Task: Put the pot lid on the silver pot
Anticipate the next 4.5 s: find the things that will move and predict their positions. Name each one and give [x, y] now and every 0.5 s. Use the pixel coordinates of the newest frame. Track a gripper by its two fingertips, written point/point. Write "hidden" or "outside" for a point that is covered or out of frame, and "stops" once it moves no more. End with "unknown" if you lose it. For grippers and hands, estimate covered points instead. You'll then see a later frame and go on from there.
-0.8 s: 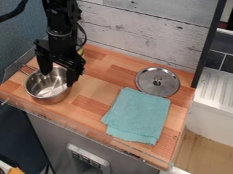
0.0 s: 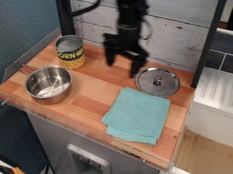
silver pot lid: [158, 82] [158, 82] [161, 81] [163, 80] [147, 71] [108, 72] [75, 76] [51, 78] [47, 81] [41, 82]
silver pot: [48, 85] [48, 85] [48, 85] [48, 85] [48, 85] [48, 85] [47, 84] [46, 83] [46, 83] [43, 83]
black robot gripper: [110, 65]/[133, 77] [136, 67]/[156, 77] [145, 73]/[160, 80] [154, 79]/[163, 83] [140, 71]/[148, 75] [102, 72]/[110, 75] [70, 76]/[78, 79] [47, 79]/[55, 82] [39, 82]/[50, 84] [28, 83]/[47, 86]

